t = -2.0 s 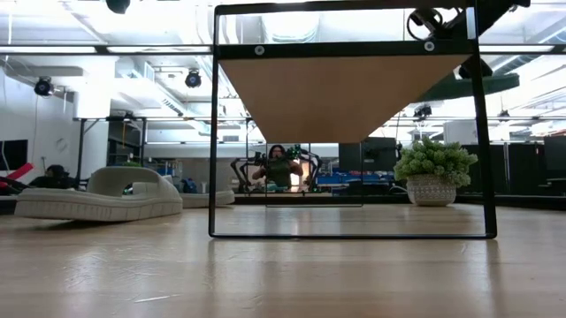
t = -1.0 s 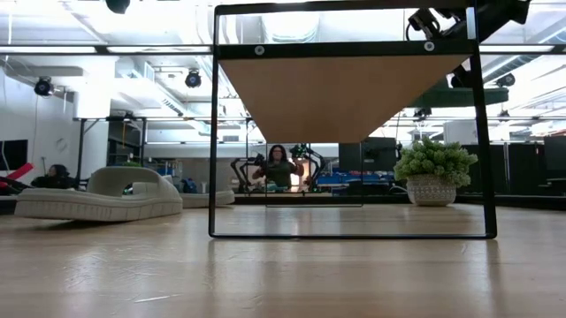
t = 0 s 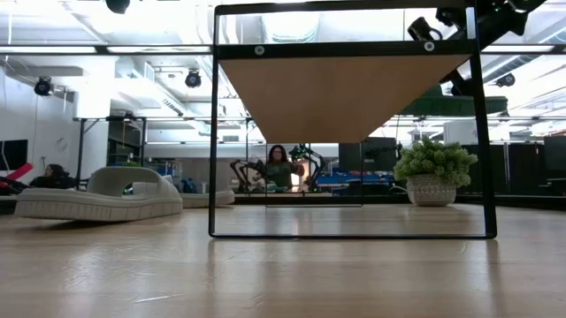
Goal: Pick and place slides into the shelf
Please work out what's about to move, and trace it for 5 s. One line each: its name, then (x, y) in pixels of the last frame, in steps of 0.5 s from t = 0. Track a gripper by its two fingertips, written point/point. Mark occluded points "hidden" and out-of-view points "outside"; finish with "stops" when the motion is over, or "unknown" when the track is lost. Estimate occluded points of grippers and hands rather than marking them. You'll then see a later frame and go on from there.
green slide sandal: (445, 100) (430, 95) (413, 89) (385, 88) hidden hidden hidden hidden (313, 109) stops
black robot gripper: (424, 91)/(419, 86) (410, 87)/(406, 81) (394, 81)/(390, 75) (366, 80)/(362, 75) (336, 83)/(331, 77) (310, 86)/(306, 80) (304, 90)/(299, 85) (298, 95)/(294, 89) (297, 100)/(292, 95) stops

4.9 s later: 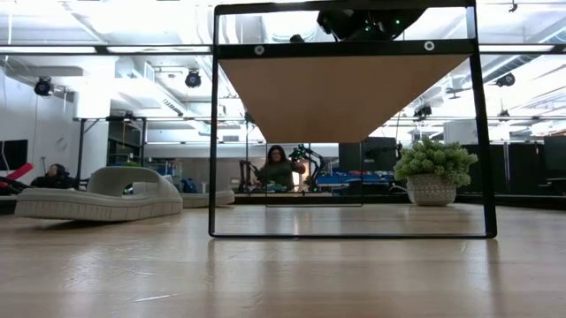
black robot gripper: (294, 101)/(290, 95) (296, 104)/(292, 99) (296, 104)/(292, 99) (296, 104)/(292, 99) (302, 107)/(290, 95) (308, 108)/(290, 90) (317, 98)/(299, 79) (327, 89)/(307, 68) (336, 59)/(313, 43) (361, 34)/(339, 13) (365, 28)/(351, 2)

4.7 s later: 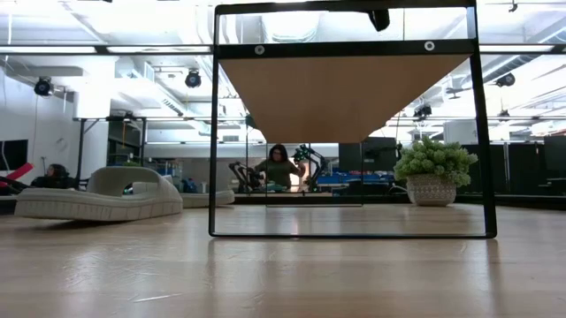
black robot gripper: (375, 28)/(356, 2) (358, 28)/(348, 2) (358, 36)/(354, 15) (392, 24)/(388, 1) (430, 22)/(426, 0) (469, 19)/(465, 0) outside outside outside outside outside

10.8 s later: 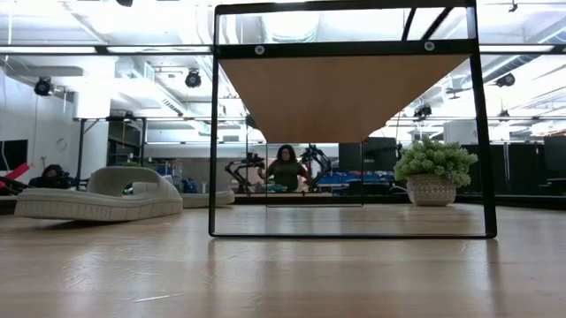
green slide sandal: hidden hidden hidden hidden hidden hidden hidden (543, 33) (520, 42) (461, 23) hidden

